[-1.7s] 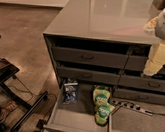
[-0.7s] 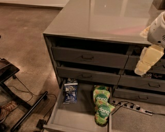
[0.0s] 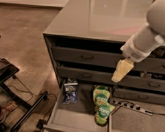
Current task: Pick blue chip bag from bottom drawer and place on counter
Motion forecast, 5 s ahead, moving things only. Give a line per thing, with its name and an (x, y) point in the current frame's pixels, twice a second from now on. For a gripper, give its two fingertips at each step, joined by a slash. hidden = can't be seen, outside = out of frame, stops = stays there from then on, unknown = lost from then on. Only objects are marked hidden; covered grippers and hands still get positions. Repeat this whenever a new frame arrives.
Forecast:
robot gripper with yellow fingers: (114, 81)/(121, 49) (107, 82)/(114, 53) (101, 84)/(109, 58) (94, 87)/(103, 64) (86, 91)/(96, 71) (83, 93)/(93, 74) (80, 94)/(90, 78) (77, 95)/(87, 80) (76, 94)/(86, 80) (75, 95)/(84, 82) (73, 96)/(82, 85)

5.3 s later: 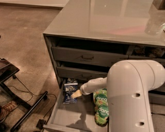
robot gripper with yellow fingers: (72, 97)/(81, 87) (71, 98)/(80, 88) (70, 99)/(79, 91) (68, 97)/(78, 92) (67, 95)/(77, 92) (67, 95)/(77, 92) (67, 95)/(77, 92) (67, 94)/(77, 93) (67, 94)/(77, 93) (67, 94)/(76, 93) (68, 94)/(75, 92)

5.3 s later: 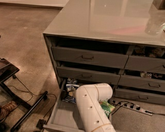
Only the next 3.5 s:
blue Kettle chip bag: (71, 94) (72, 93) (74, 92) (75, 93) (77, 95) (77, 96) (80, 98) (83, 100)
robot gripper with yellow fingers: (69, 94)/(74, 92) (71, 93)/(75, 92) (72, 92)/(76, 91) (73, 93)/(77, 91) (75, 95)/(79, 93) (75, 96)/(80, 94) (79, 98)/(84, 95) (81, 99)/(87, 97)

